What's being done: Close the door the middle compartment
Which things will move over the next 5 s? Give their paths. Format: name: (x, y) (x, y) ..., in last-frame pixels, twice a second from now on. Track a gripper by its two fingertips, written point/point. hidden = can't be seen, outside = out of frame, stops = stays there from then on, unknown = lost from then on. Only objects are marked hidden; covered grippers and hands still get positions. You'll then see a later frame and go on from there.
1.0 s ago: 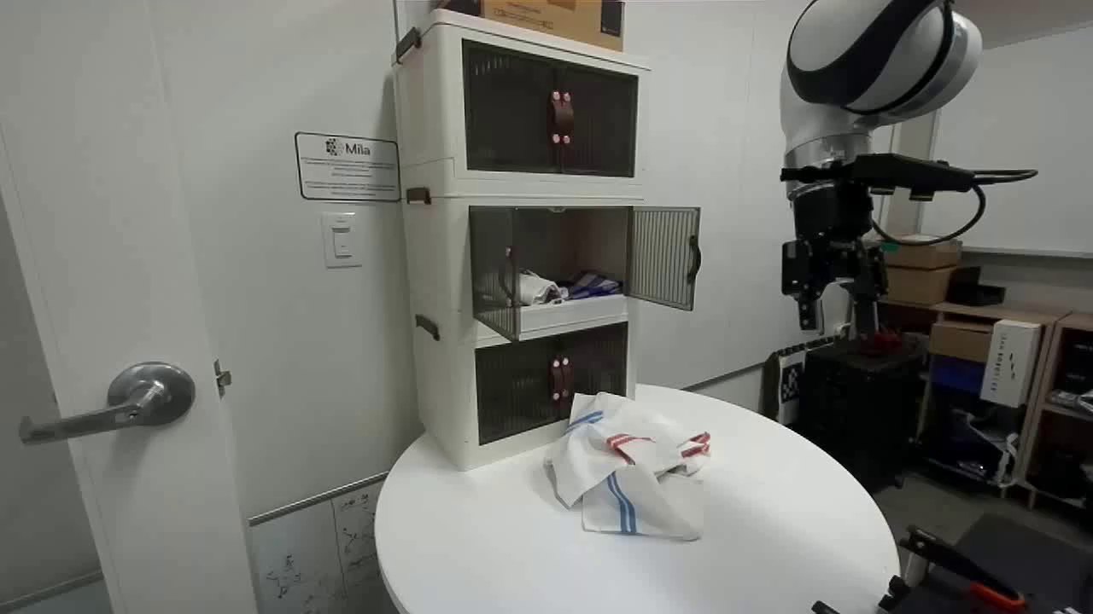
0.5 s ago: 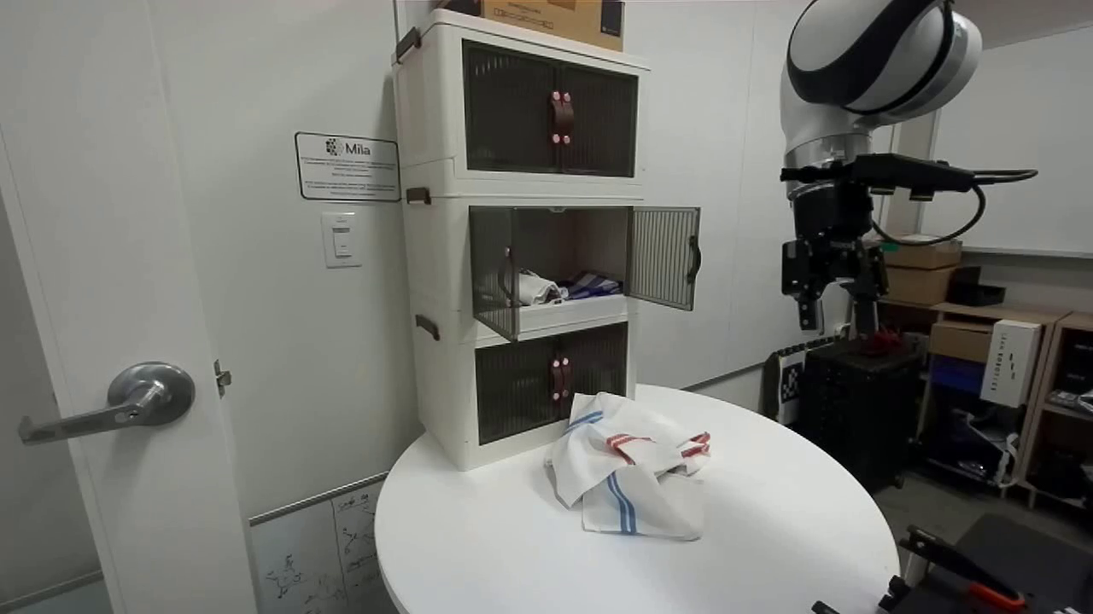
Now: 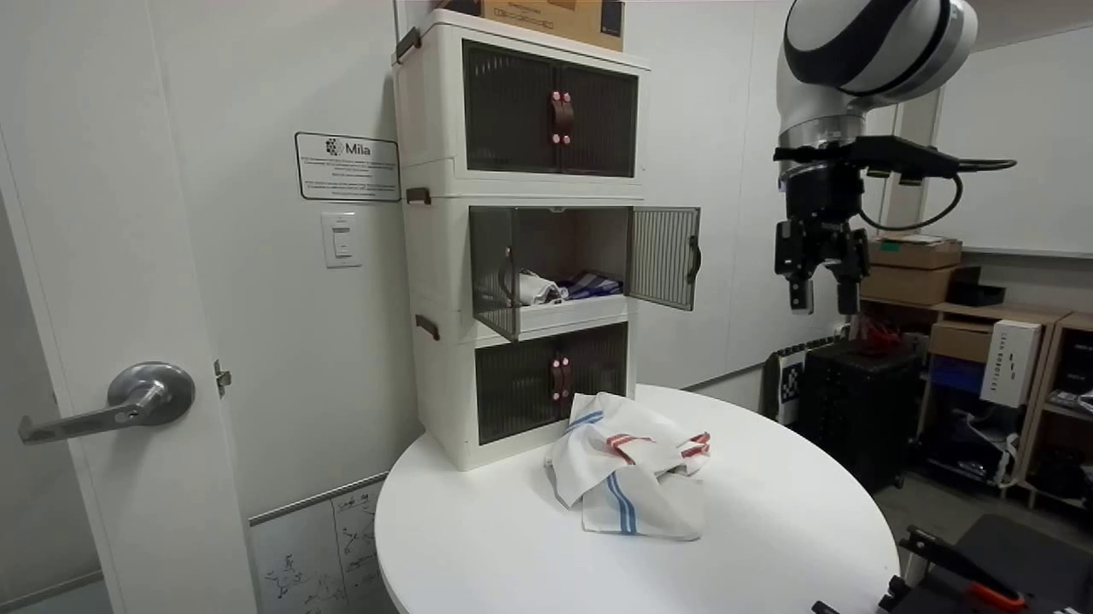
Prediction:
gripper: (846, 314)/(803, 316) (806, 235)/(769, 234) (780, 186)/(742, 186) (740, 191)/(705, 191) (719, 213)/(691, 214) (689, 221)/(669, 222) (677, 225)/(661, 227) (665, 225)/(653, 226) (666, 230)/(662, 230) (679, 224)/(677, 227) (710, 210)/(722, 204)

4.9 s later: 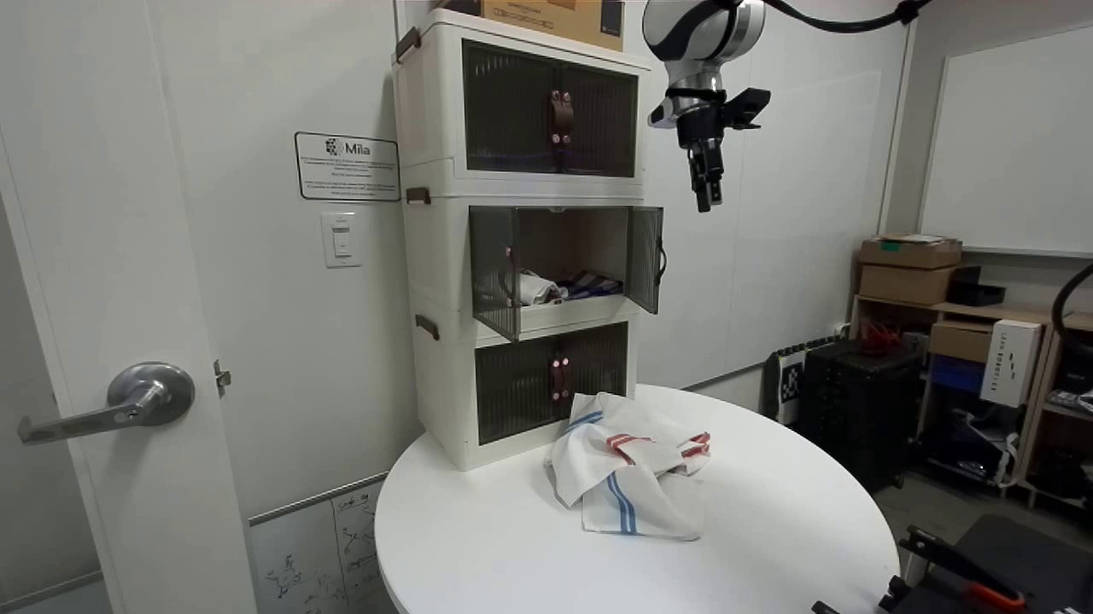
smoky translucent cabinet door: (642, 258) (642, 258) (642, 258) (632, 257) (614, 256) (608, 256) (603, 255) stops
gripper: (707, 213)/(717, 207) (703, 214)/(718, 209) (684, 240)/(701, 235) (657, 252)/(675, 249) (626, 245)/(632, 249) (618, 252)/(606, 257) (608, 254)/(583, 256) (593, 247)/(563, 247) (590, 240)/(559, 240) (610, 242)/(579, 241) (679, 245)/(645, 244)

